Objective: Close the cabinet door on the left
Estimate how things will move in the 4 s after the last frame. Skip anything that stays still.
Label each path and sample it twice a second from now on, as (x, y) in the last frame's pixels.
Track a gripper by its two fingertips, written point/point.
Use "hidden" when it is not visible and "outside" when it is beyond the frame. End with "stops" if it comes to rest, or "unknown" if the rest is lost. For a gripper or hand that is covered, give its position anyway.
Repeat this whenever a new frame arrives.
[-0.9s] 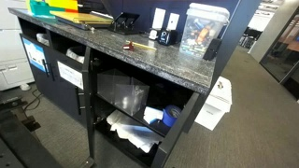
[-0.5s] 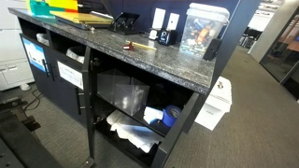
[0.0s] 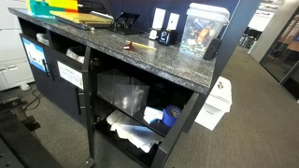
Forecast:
dark cabinet door with bar handle: (89, 102) (89, 102) (90, 102) (93, 104) (97, 105) (103, 102) (109, 99) stops
black robot gripper: outside outside (58, 80)/(60, 78) (76, 81)/(78, 78) (92, 81)/(94, 79) (102, 78)/(104, 76) (111, 76)/(114, 73) (108, 82)/(111, 80) (106, 86)/(109, 84)

